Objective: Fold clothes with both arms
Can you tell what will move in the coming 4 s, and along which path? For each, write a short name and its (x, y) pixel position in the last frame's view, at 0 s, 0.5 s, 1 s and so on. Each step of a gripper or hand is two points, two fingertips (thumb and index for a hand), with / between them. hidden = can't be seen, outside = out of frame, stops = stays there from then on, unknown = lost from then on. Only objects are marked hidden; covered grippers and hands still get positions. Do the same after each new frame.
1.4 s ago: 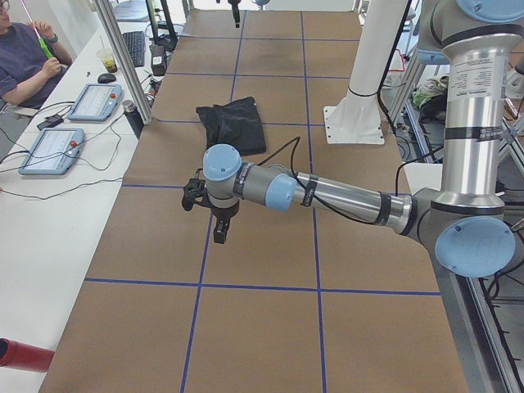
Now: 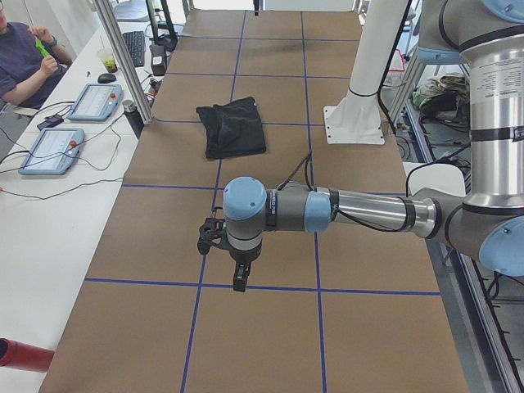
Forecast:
green-tipped reacher stick: (37, 34) (37, 34) (36, 34) (37, 33) (39, 34) (43, 37) (41, 44) (40, 52) (38, 57)
hand on the left: (50, 57)/(56, 63) (52, 59)/(58, 64) (54, 60)/(60, 65) (51, 57)/(57, 62) (50, 56)/(57, 61) (56, 63)/(64, 66) (49, 58)/(56, 58) (42, 53)/(49, 51) (38, 49)/(43, 46)
hand on the right: (34, 34)/(29, 29) (34, 31)/(29, 27) (34, 29)/(29, 25) (36, 30)/(30, 26) (38, 34)/(32, 30) (39, 38)/(34, 35) (38, 46)/(36, 48) (37, 54)/(39, 60) (37, 60)/(40, 69)
robot's left gripper: (242, 287)/(249, 257) (239, 276)/(247, 246) (240, 271)/(247, 241) (238, 268)/(246, 238) stops
robot's right gripper: (256, 16)/(255, 8) (258, 7)/outside (265, 3)/outside stops

